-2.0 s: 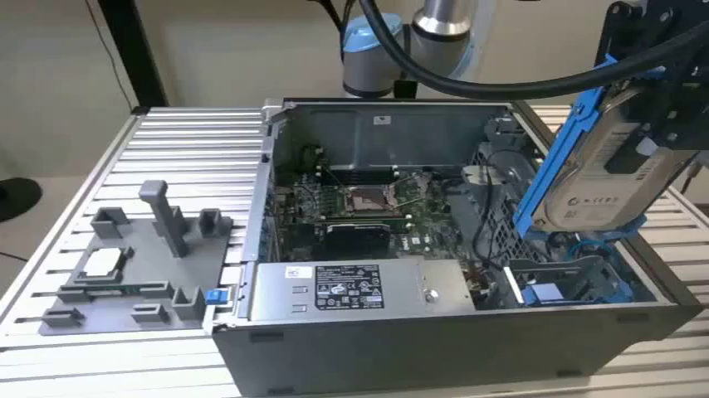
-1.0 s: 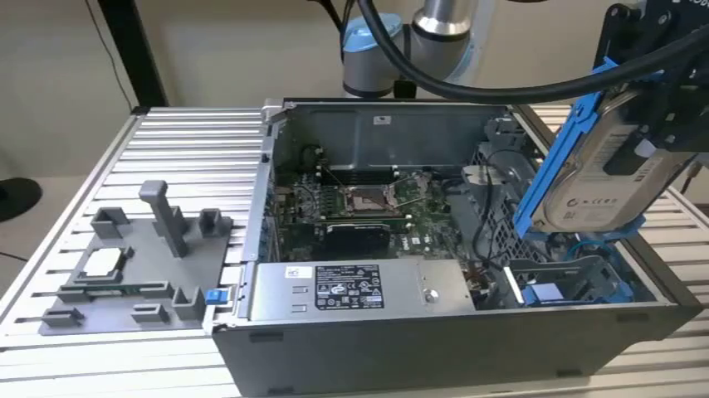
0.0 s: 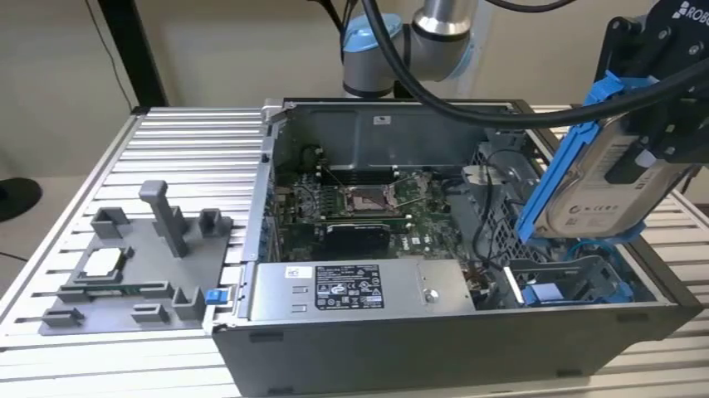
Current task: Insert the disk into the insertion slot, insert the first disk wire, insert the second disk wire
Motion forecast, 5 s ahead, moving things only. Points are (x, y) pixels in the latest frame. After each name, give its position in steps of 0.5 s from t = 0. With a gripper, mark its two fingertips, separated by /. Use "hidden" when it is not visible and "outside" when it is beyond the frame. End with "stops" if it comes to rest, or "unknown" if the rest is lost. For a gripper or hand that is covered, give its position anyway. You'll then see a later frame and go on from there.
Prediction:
hard disk in blue caddy: (614, 171) (615, 174) (616, 176) (616, 177) (616, 178) (615, 180) (613, 182) (612, 184) (611, 186) (611, 190) (613, 193)
gripper: (609, 168)/(609, 168) (612, 170)/(612, 170) (613, 172)/(613, 172) (613, 173)/(613, 173) (612, 174)/(612, 174) (611, 176)/(611, 176) (610, 178)/(610, 178) (608, 180)/(608, 180) (606, 183)/(606, 183) (608, 186)/(608, 186) (608, 190)/(608, 190)

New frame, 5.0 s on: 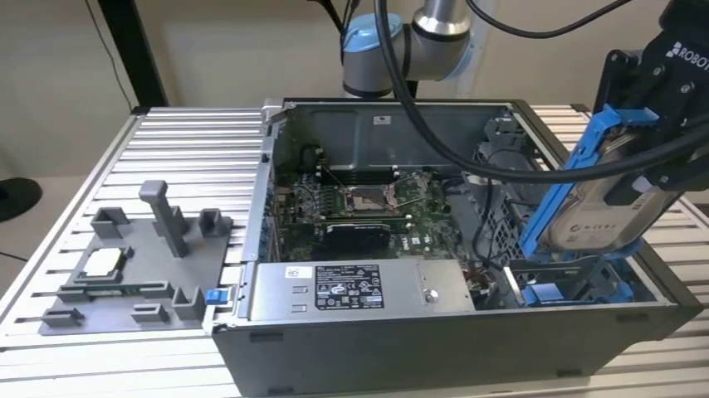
hard disk in blue caddy: (613, 193) (613, 198) (612, 203) (610, 208) (609, 210) (608, 211) (606, 214) (602, 219) (598, 224) (593, 229) (589, 234)
gripper: (608, 190)/(608, 190) (609, 194)/(609, 194) (608, 200)/(608, 200) (606, 204)/(606, 204) (606, 205)/(606, 205) (605, 205)/(605, 205) (602, 209)/(602, 209) (599, 214)/(599, 214) (595, 219)/(595, 219) (591, 225)/(591, 225) (586, 231)/(586, 231)

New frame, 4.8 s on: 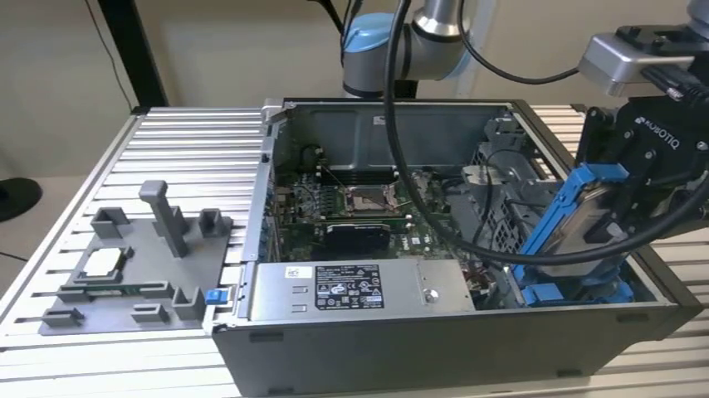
hard disk in blue caddy: (590, 232) (586, 236) (582, 240) (578, 244) (568, 261) (549, 291) stops
gripper: (588, 228)/(588, 228) (584, 234)/(584, 234) (579, 240)/(579, 240) (579, 241)/(579, 241) (564, 202)/(613, 270) (564, 201)/(614, 269) (569, 192)/(621, 261) (565, 187)/(615, 254) (554, 181)/(601, 245) (553, 192)/(581, 230) (563, 214)/(563, 214)

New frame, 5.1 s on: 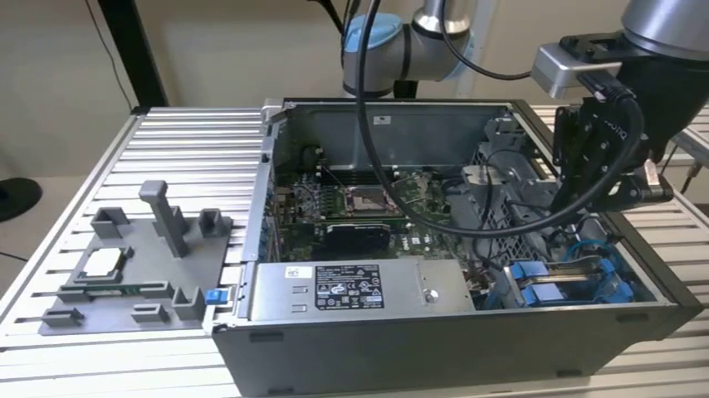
gripper: (563, 214)/(563, 214) (561, 213)/(561, 213) (560, 212)/(560, 212) (560, 217)/(560, 217) (574, 221)/(574, 221) (586, 226)/(586, 226) (593, 232)/(593, 232) (594, 235)/(594, 235) (594, 239)/(594, 239) (591, 245)/(591, 245) (591, 249)/(591, 249)

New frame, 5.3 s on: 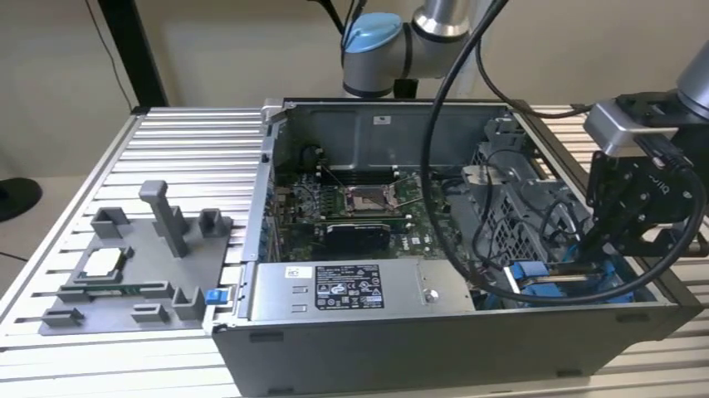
gripper: (592, 251)/(592, 251) (588, 253)/(588, 253) (587, 254)/(587, 254) (587, 254)/(587, 254) (587, 255)/(587, 255) (584, 258)/(584, 258) (583, 259)/(583, 259) (575, 218)/(614, 283) (585, 203)/(627, 270) (588, 198)/(632, 264) (597, 197)/(642, 262)

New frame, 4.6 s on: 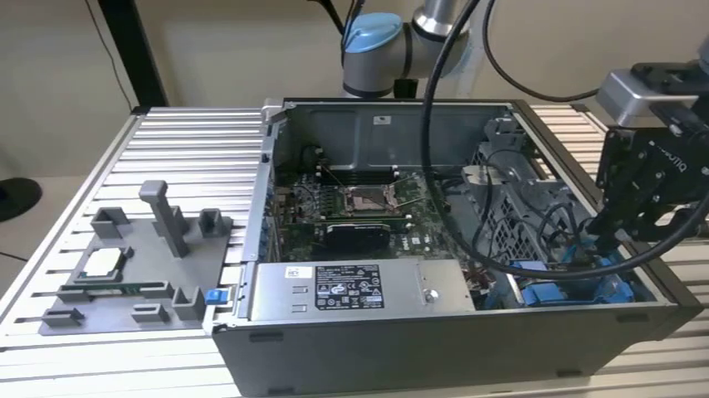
gripper: (590, 198)/(634, 264) (599, 196)/(644, 262) (609, 195)/(656, 260) (614, 195)/(661, 260) (610, 191)/(655, 256) (607, 192)/(649, 258) (614, 228)/(614, 228) (617, 221)/(617, 221) (617, 213)/(617, 213) (612, 209)/(612, 209) (603, 209)/(603, 209)

